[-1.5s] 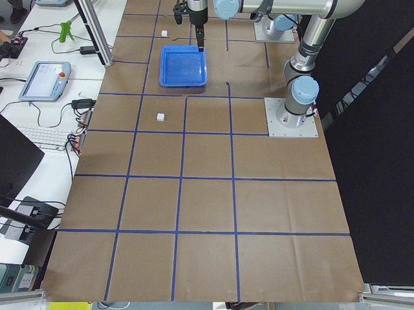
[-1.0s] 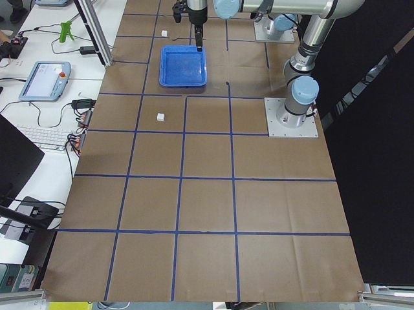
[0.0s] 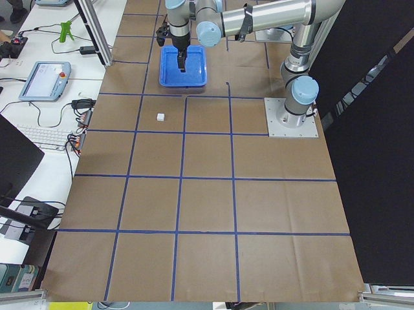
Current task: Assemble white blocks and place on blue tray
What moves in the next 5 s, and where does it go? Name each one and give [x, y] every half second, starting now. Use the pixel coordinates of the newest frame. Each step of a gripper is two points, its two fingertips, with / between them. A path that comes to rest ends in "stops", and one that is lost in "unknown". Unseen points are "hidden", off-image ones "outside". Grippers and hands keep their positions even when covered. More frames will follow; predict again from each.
small white block: [160, 117] [160, 117] [160, 117] [160, 117] [160, 117] [162, 107] [163, 97] [166, 86] [178, 72] [186, 65] [187, 66]
robot's left gripper: [181, 76]/[182, 62] [169, 99]/[171, 85] [161, 113]/[164, 100] [159, 121]/[163, 108] [160, 121]/[163, 112] [161, 119]/[163, 114] [160, 103]/[164, 100] [165, 83]/[171, 82] [177, 67]/[183, 66] [185, 66]/[190, 66] [185, 68]/[190, 67]
robot's right gripper: outside outside outside outside outside outside outside [166, 9]/[152, 9] [169, 21]/[156, 21] [173, 28]/[160, 28] [175, 33]/[162, 33]

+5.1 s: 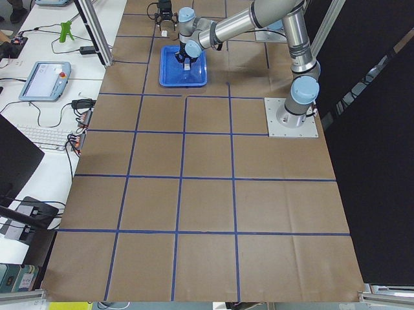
small white block: [164, 34] [165, 33] [166, 33] [165, 29] [164, 25] [170, 31] [176, 38] [182, 47] [186, 58] stops
robot's left gripper: [185, 68]/[190, 68] [184, 69]/[193, 68] [181, 61]/[195, 60] [188, 51]/[203, 47] [192, 44]/[207, 38] [198, 42]/[208, 32] [201, 41]/[204, 29] [201, 42]/[202, 30] [201, 42]/[202, 31] [198, 42]/[199, 31] [197, 44]/[198, 32]
robot's right gripper: [175, 33]/[162, 34] [174, 35]/[164, 35] [171, 35]/[166, 35] [169, 32]/[164, 32] [167, 22]/[162, 22] [177, 26]/[172, 26] [181, 36]/[176, 36] [185, 49]/[180, 49] [190, 59]/[184, 59] [191, 62]/[185, 62] [190, 63]/[184, 63]

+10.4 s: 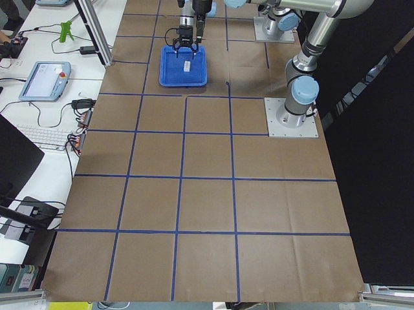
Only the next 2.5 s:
robot's right gripper: [191, 55]/[177, 53] [191, 41]/[178, 37] [190, 24]/[183, 17] [193, 10]/[191, 2] outside outside

